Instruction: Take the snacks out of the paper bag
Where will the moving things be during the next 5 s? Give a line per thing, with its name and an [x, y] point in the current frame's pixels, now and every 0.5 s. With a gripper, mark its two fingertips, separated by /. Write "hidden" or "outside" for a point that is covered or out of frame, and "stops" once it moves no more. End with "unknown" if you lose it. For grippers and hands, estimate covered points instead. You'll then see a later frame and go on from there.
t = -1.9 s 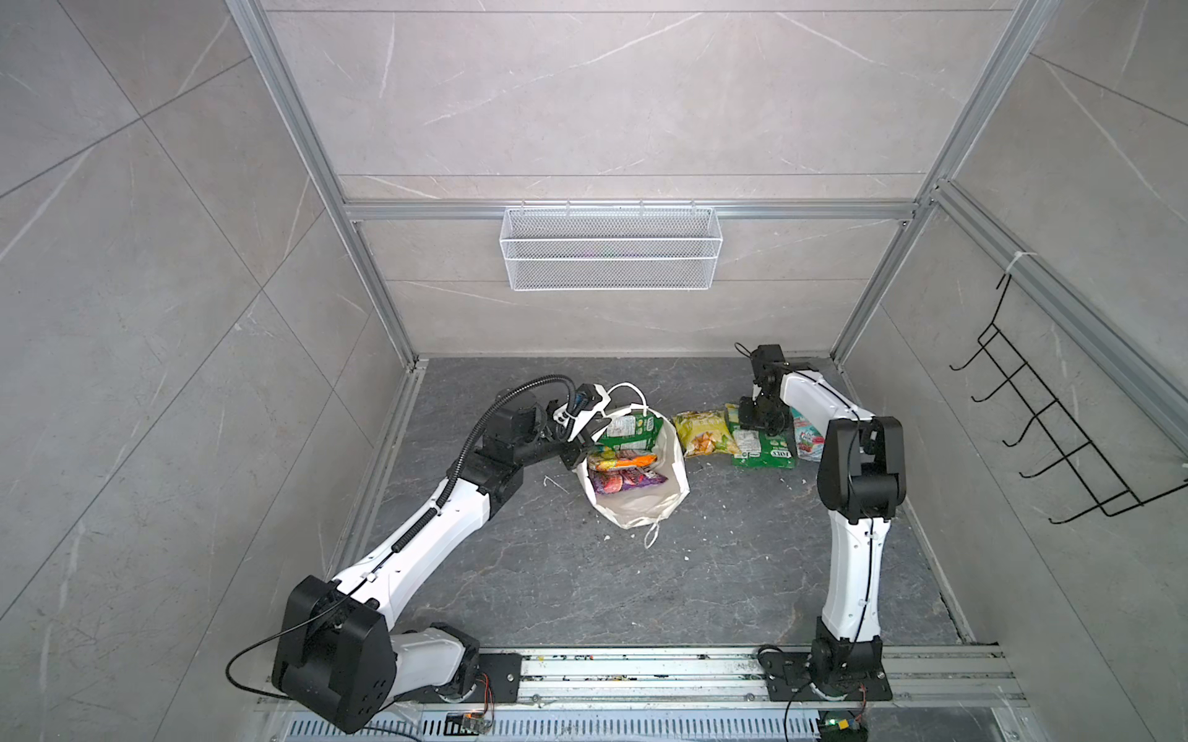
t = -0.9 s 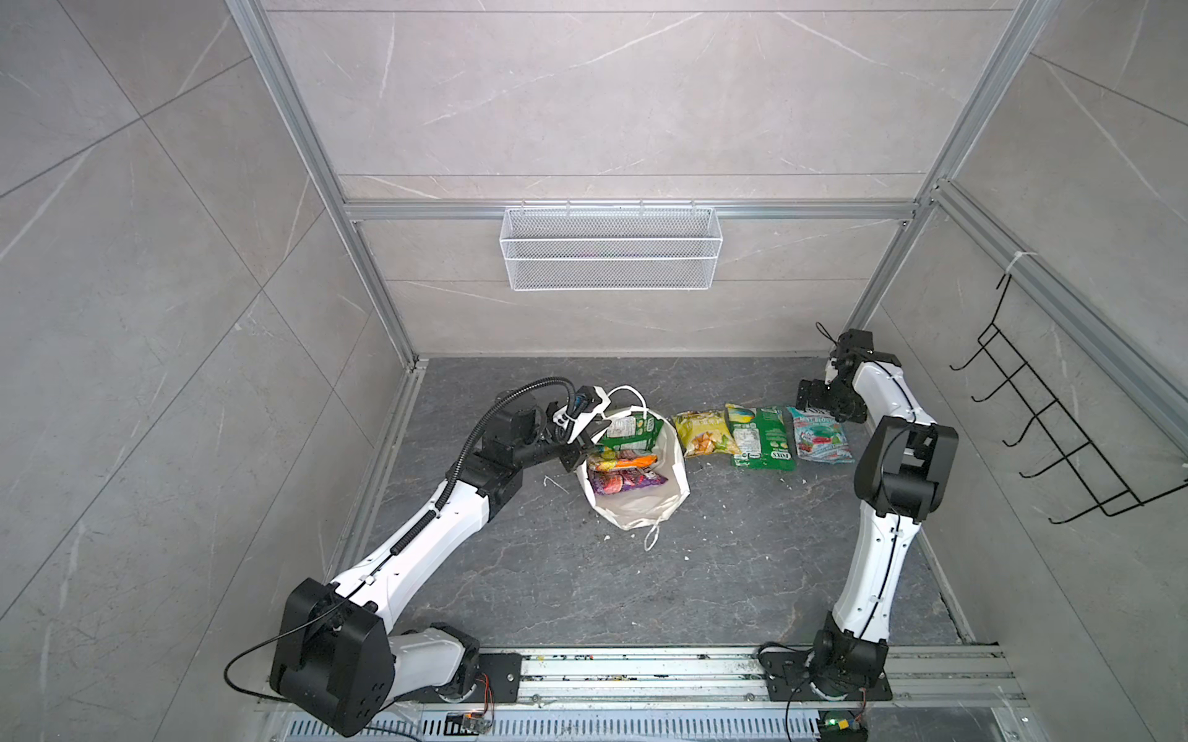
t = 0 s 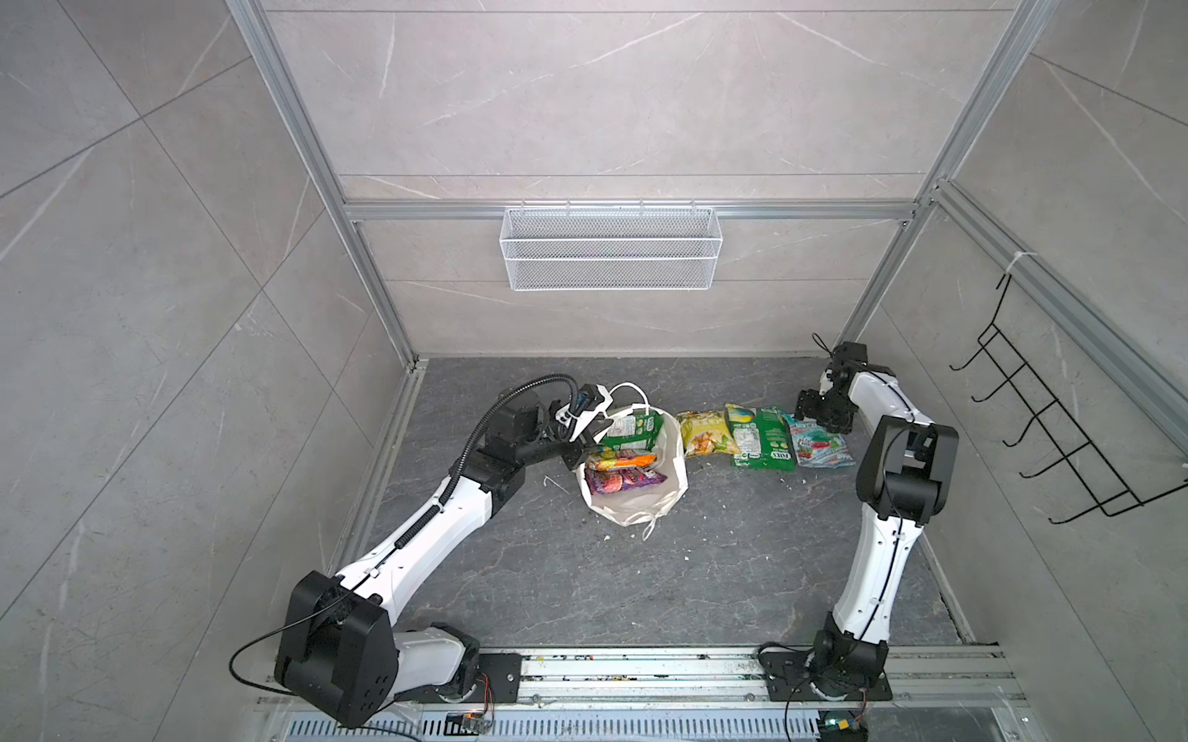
orange Fox's candy packet: [622, 460] [622, 460] [624, 464] [626, 466] [626, 466] hidden hidden hidden [622, 467] [645, 450] [688, 418]
right gripper: [798, 416]/[809, 419] [791, 404]/[800, 412] [694, 407]/[706, 417] [640, 474]/[650, 464] [614, 475]/[625, 463] [609, 471]/[620, 460] [611, 467]/[617, 462] [615, 466]/[620, 461] [631, 471]/[635, 465] [665, 466]/[668, 460] [713, 452]/[717, 446]

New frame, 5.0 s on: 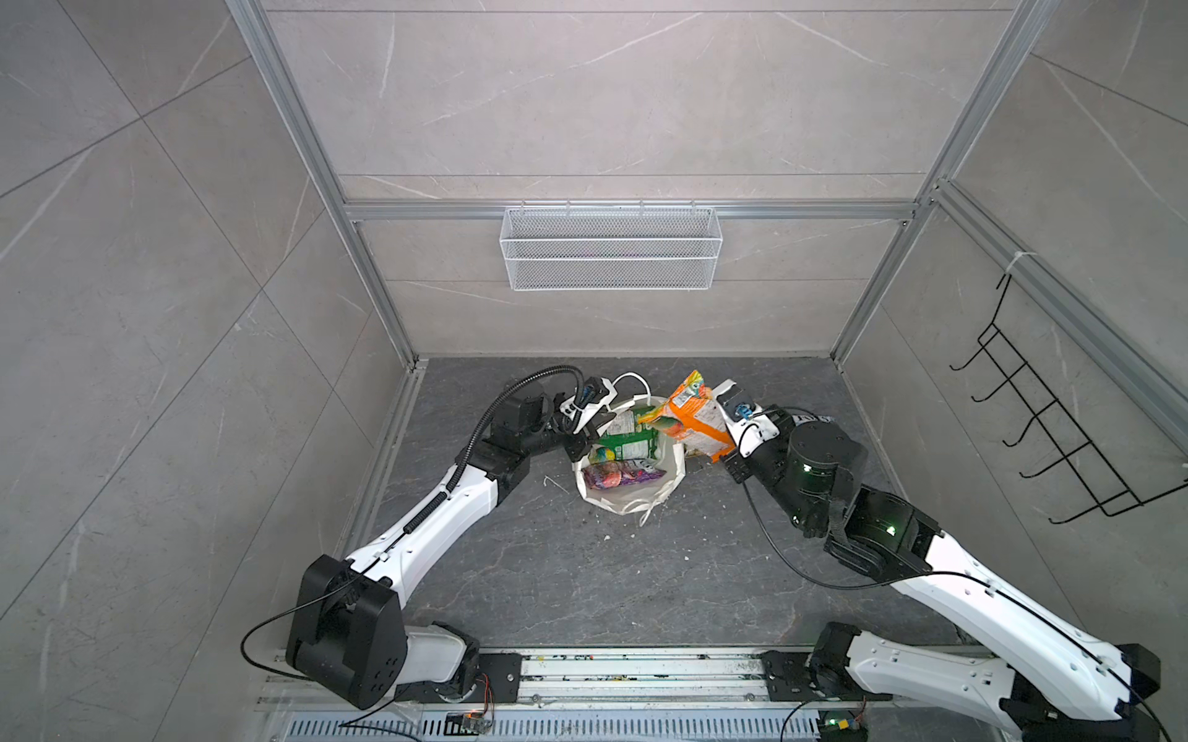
orange Fox's candy packet: [691, 416] [749, 430] [742, 489] [737, 517] [731, 519] stops
right gripper: [716, 451]/[720, 445] [761, 466]/[765, 460] [756, 517]/[761, 513] [737, 540]/[746, 537] [722, 527]/[737, 526] [713, 518]/[728, 520] [702, 517]/[716, 521] [693, 501]/[710, 506] [691, 488]/[708, 492] [683, 490]/[700, 493] [698, 496]/[711, 499]

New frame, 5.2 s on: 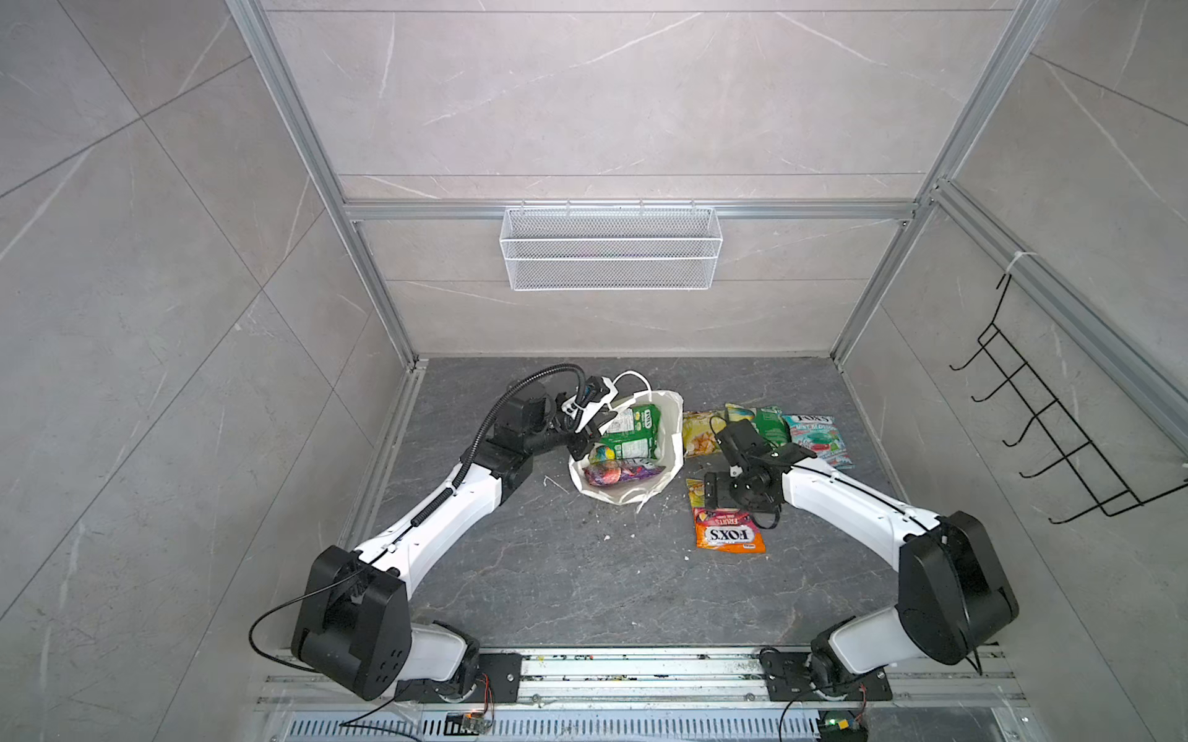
white paper bag: [626, 449] [626, 450] [627, 451] [629, 456] [630, 463] stops
right gripper: [707, 501]/[718, 505] [701, 503]/[713, 506] [695, 504]/[708, 508] [698, 483]/[709, 487] [684, 456]/[698, 467] [655, 459]/[669, 465] [625, 478]/[636, 470] [609, 482]/[620, 469] [606, 478]/[617, 465] stops

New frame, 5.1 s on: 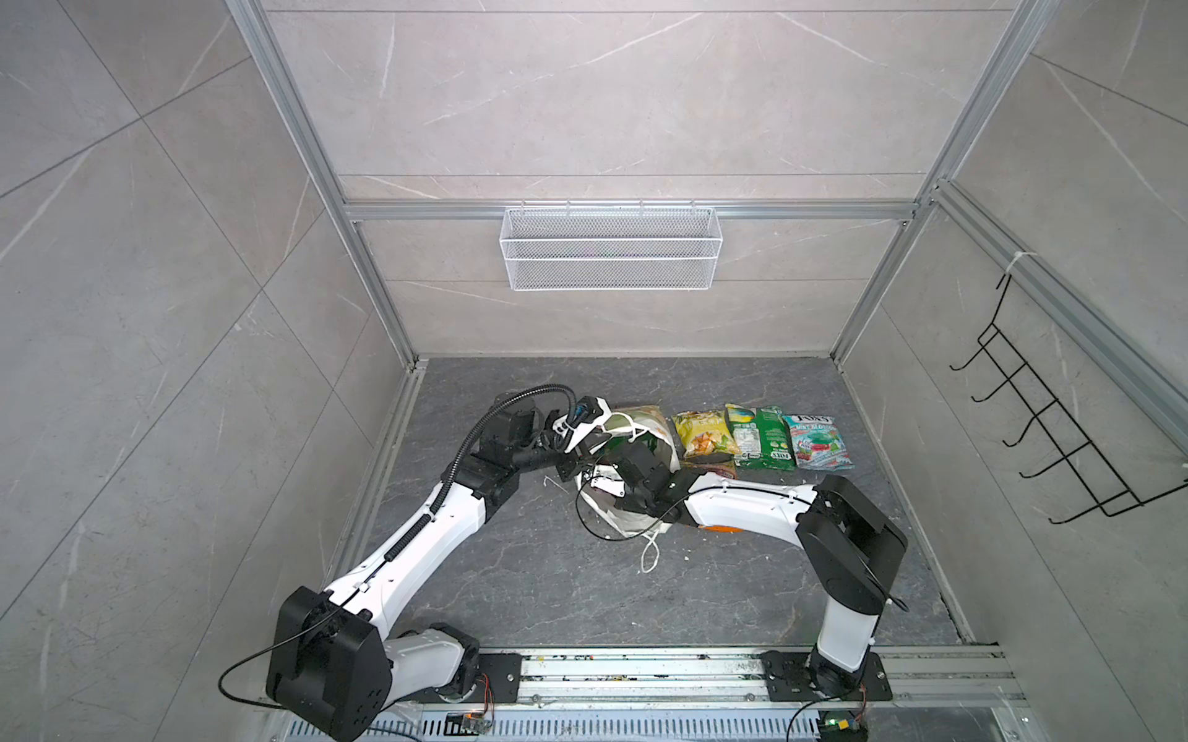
purple Fox's candy packet: hidden hidden [618, 477] [619, 477] hidden hidden [611, 474] [605, 478] [600, 477] [624, 456] [692, 424]
right gripper: [605, 469]/[613, 462] [610, 473]/[618, 465] [614, 479]/[623, 468] [609, 482]/[621, 469] [603, 474]/[614, 462] [602, 467]/[610, 459] [605, 467]/[610, 461] [613, 474]/[617, 468] [626, 478]/[629, 472] [660, 462]/[663, 457] [725, 443]/[729, 438]

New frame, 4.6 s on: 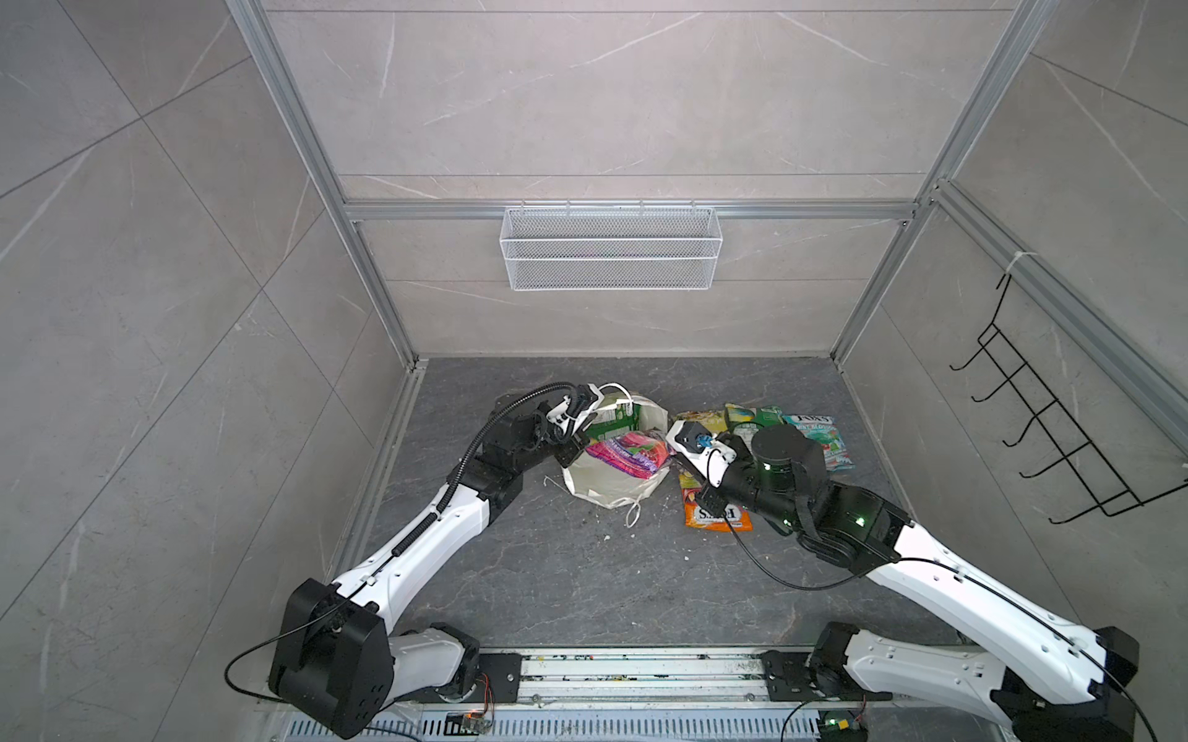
purple Fox's candy packet: [627, 453] [702, 420] [752, 441] [771, 458] [788, 480] [793, 505] stops
right gripper: [665, 460]/[668, 454] [734, 441]/[738, 435] [752, 457]/[758, 453] [767, 467]/[773, 463] [780, 483]/[786, 479] [774, 502]/[782, 502] [774, 498]/[787, 499] [777, 488]/[789, 496] [768, 487]/[780, 496] [768, 486]/[778, 495] [787, 492]/[797, 501]

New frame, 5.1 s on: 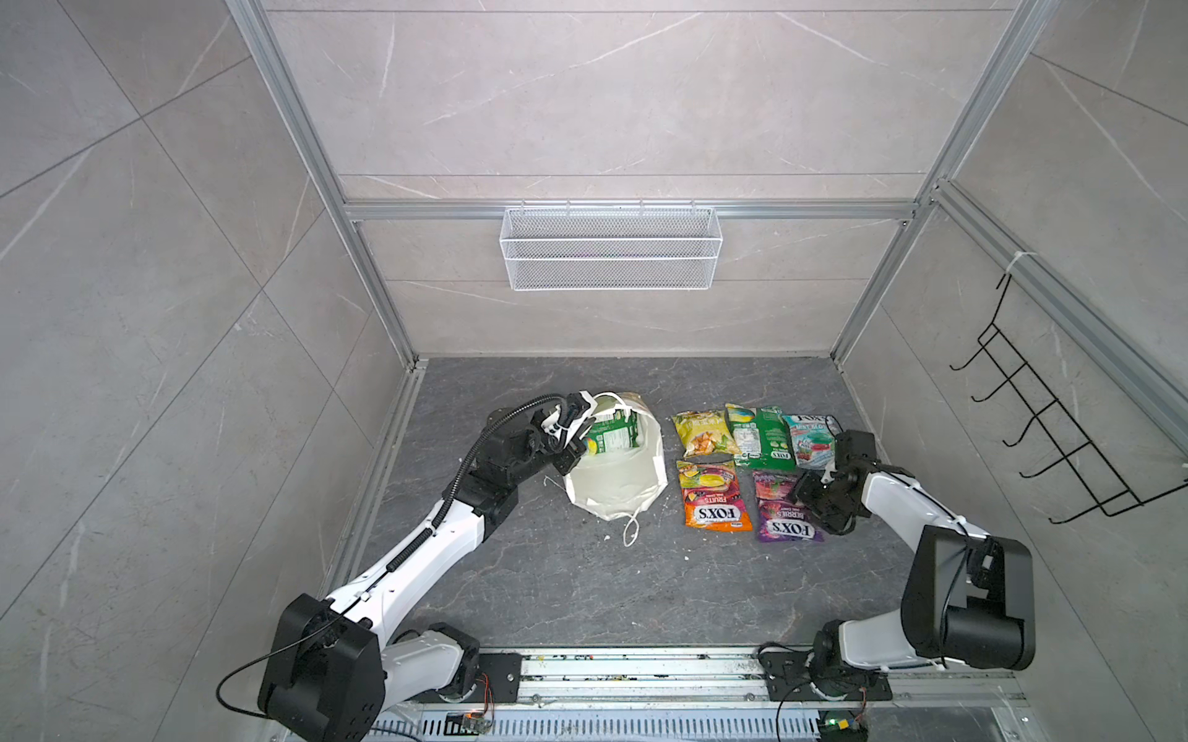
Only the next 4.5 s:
right gripper: [793, 493]/[802, 503] [787, 492]/[796, 501] [776, 469]/[785, 479] [759, 480]/[770, 486] [759, 488]/[770, 493] [751, 481]/[762, 487] [734, 496]/[746, 501] [713, 486]/[727, 496] [692, 448]/[707, 468] [612, 473]/[630, 477]

